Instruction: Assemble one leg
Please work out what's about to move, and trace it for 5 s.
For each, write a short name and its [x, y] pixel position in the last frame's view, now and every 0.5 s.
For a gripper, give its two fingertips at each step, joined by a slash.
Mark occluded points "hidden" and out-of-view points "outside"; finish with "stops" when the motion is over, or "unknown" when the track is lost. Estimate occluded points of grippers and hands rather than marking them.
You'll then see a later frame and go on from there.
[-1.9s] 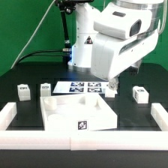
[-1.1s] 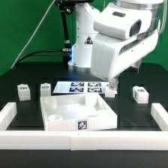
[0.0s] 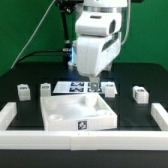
white square tabletop: [77, 112] [77, 112] [77, 112] [77, 112] [77, 112] [77, 112] [77, 113] [80, 113] [90, 115] [107, 117] [122, 119]
gripper: [96, 87]/[105, 78] [91, 92]/[92, 85] [84, 94]/[82, 86] [80, 97]/[74, 89] [79, 103]/[74, 94] [79, 106]/[74, 97] [77, 103]/[75, 100] [76, 102]/[76, 101] [92, 103]/[92, 102] [112, 106]/[112, 105] [122, 107]/[122, 106]

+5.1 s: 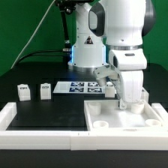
gripper: [122, 107]/[121, 106] [123, 109]/[120, 105] [124, 112]/[118, 102] [128, 96]/[125, 88] [128, 92]/[128, 85] [122, 92]/[137, 87] [126, 90]/[148, 88] [129, 90]/[151, 88] [128, 89]/[150, 88] [130, 92]/[152, 90] [130, 94]/[151, 93]

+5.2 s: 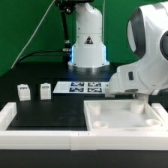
white table leg with tags: [141, 95] [141, 95] [141, 91] [141, 85] [141, 80] [137, 76] [139, 74] [143, 75] [149, 80] [151, 85] [151, 90]
gripper: [132, 94]/[149, 93] [136, 94]/[145, 93] [135, 87]/[145, 86] [136, 75]/[146, 75] [137, 79]/[148, 79] [132, 73]/[142, 72] [133, 71]/[144, 70] [136, 72]/[149, 71] [142, 78]/[155, 77] [140, 79]/[154, 78] [144, 87]/[157, 86]

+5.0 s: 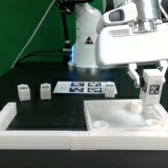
white table leg with tags: [151, 90] [154, 96] [155, 99] [155, 101] [155, 104] [155, 107] [154, 109] stops
gripper: [144, 87]/[157, 86] [146, 92]/[159, 91] [147, 95]/[160, 93] [147, 97]/[160, 96] [147, 99]/[160, 98] [147, 103]/[160, 102] [146, 105]/[159, 104] [138, 106]/[166, 103] [138, 101]/[166, 98] [140, 101]/[166, 96] [138, 99]/[166, 94]

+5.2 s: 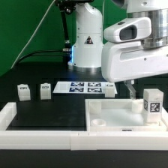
gripper: [139, 98]/[166, 93] [142, 98]/[162, 95] [146, 98]/[159, 95] [145, 97]/[159, 97] [152, 96]/[161, 99] [152, 95]/[166, 100] [144, 97]/outside [141, 100]/outside [144, 101]/outside [148, 100]/[163, 99] [152, 98]/[164, 101]

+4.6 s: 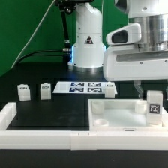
gripper: [148, 99]/[163, 99] [152, 98]/[164, 101] [158, 98]/[164, 102] [149, 98]/[166, 103] [143, 99]/outside [140, 101]/outside [146, 101]/[163, 100] [147, 100]/[162, 101] [149, 99]/[160, 103] [152, 99]/[157, 103] [152, 98]/[159, 105]

